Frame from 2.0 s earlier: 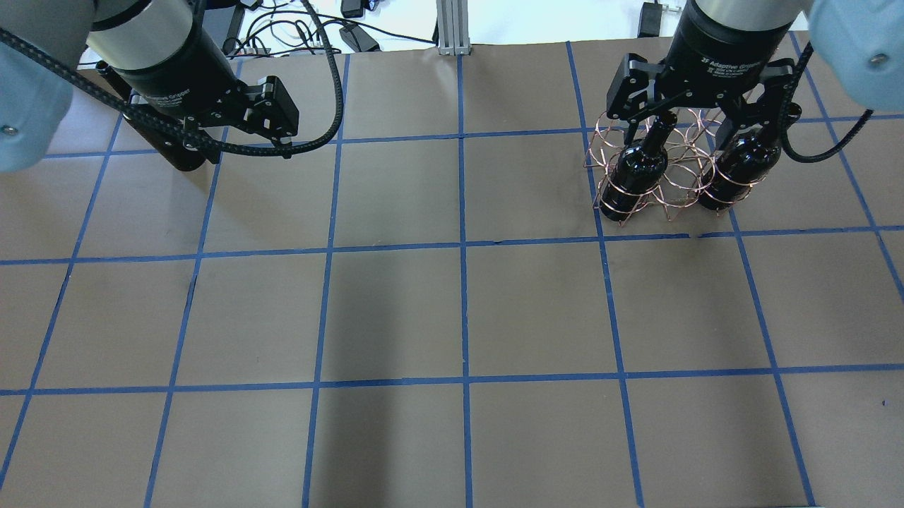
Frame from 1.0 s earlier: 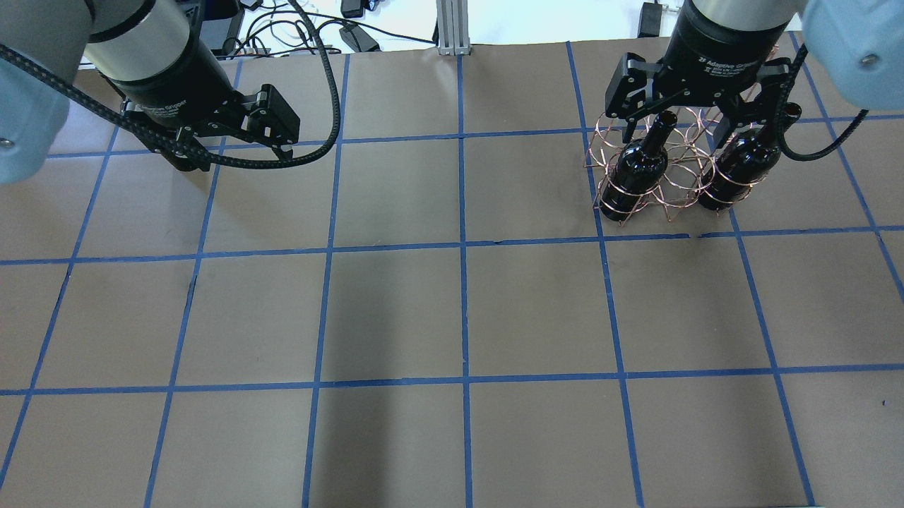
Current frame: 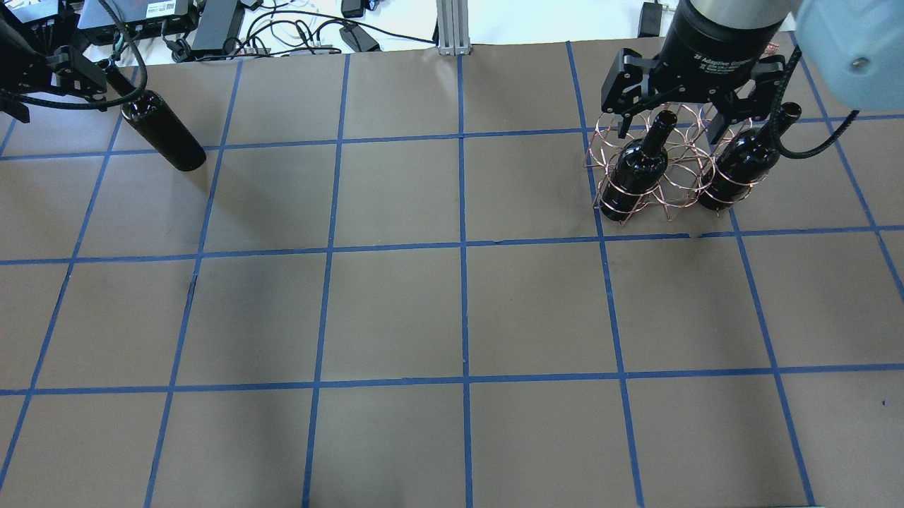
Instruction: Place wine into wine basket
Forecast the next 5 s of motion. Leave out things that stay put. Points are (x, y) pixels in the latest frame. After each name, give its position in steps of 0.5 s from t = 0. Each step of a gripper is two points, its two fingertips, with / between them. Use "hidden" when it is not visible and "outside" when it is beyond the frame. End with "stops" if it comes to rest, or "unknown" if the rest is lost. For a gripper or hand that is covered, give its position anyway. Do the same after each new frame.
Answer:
dark wine bottle: (161, 127) (161, 127) (161, 127) (161, 127) (161, 127) (161, 127) (162, 127) (167, 122) (222, 139) (309, 174) (372, 204)
robot's left gripper: (32, 117)/(102, 106) (56, 107)/(116, 98) (78, 86)/(133, 81) (84, 89)/(131, 86) (93, 79)/(132, 77) (99, 80)/(130, 78) (109, 80)/(130, 79) (113, 72)/(132, 71) (176, 83)/(197, 82) (280, 124)/(300, 119) (356, 163)/(377, 157)

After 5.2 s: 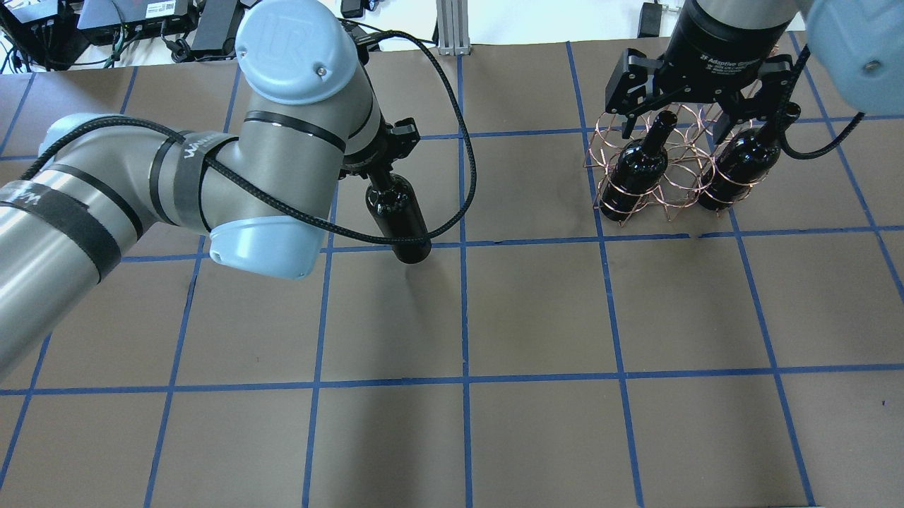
dark wine bottle: (397, 216) (401, 230) (403, 233) (405, 233) (406, 234) stops
robot's left gripper: (365, 171)/(386, 164) (372, 190)/(392, 182) (374, 191)/(394, 182) (378, 192)/(398, 183) (378, 193)/(398, 184) (378, 193)/(398, 185) (367, 198)/(405, 182) (353, 193)/(409, 170) (288, 141)/(352, 123) (190, 122)/(260, 114) (180, 136)/(251, 134)
robot's right gripper: (630, 131)/(713, 135) (632, 133)/(716, 137) (632, 134)/(716, 138) (633, 135)/(717, 139) (634, 140)/(718, 144) (635, 141)/(719, 144) (635, 140)/(719, 144) (635, 137)/(719, 141) (626, 135)/(710, 138) (521, 154)/(599, 149) (430, 168)/(500, 166)

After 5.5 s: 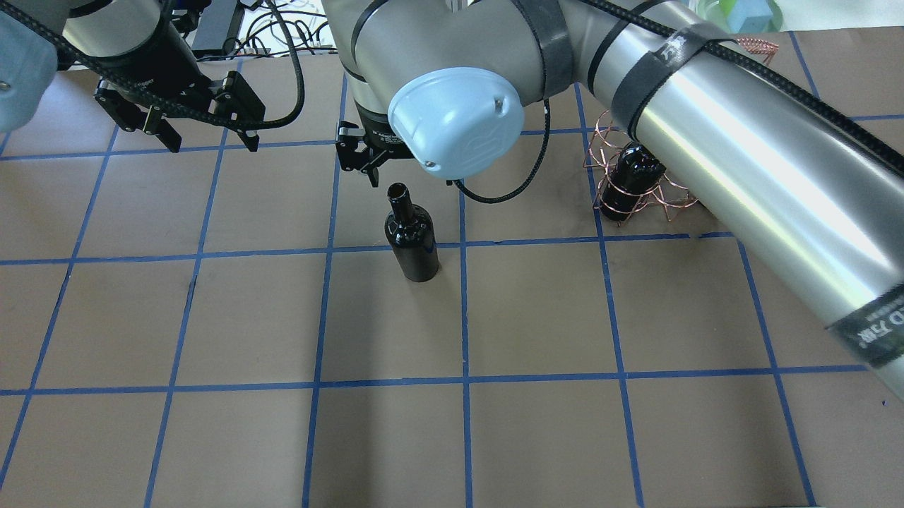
dark wine bottle: (411, 238) (411, 238) (411, 238) (411, 238) (411, 238) (418, 231) (427, 221) (454, 207) (548, 182) (668, 159) (717, 136)
robot's right gripper: (385, 181)/(452, 179) (380, 191)/(444, 189) (376, 199)/(437, 199) (383, 208)/(429, 207) (386, 211)/(427, 210) (395, 215)/(416, 214) (397, 210)/(419, 209) (444, 178)/(467, 175) (548, 141)/(574, 137) (679, 116)/(707, 107) (753, 90)/(779, 79)

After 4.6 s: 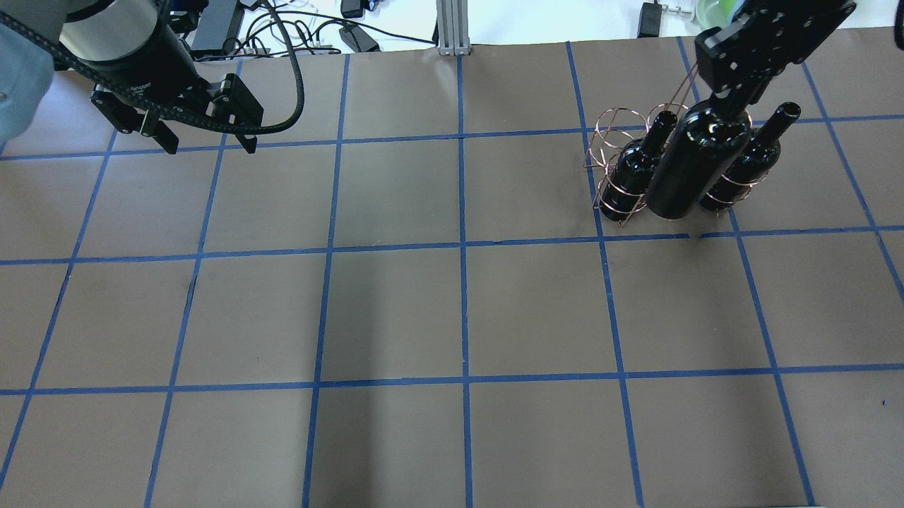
dark wine bottle: (699, 152) (723, 130) (722, 117) (718, 111) (712, 120) (712, 128) (707, 134) (702, 140) (700, 143) (696, 147) (691, 152)
robot's right gripper: (713, 108)/(740, 98) (752, 84)/(777, 73) (743, 70)/(765, 57) (742, 68)/(762, 56) (734, 79)/(754, 67) (734, 87)/(753, 75) (728, 92)/(746, 81) (722, 99)/(739, 87) (718, 102)/(735, 91) (715, 106)/(731, 95) (710, 113)/(726, 103)

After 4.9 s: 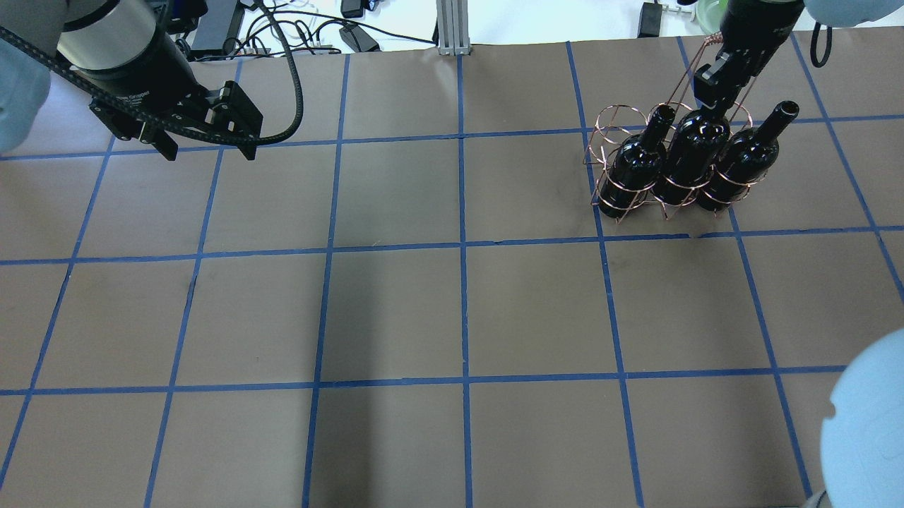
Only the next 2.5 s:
robot's right gripper: (711, 112)/(727, 101) (708, 119)/(723, 109) (704, 124)/(727, 109) (711, 110)/(763, 77) (729, 97)/(806, 77) (690, 113)/(777, 97)

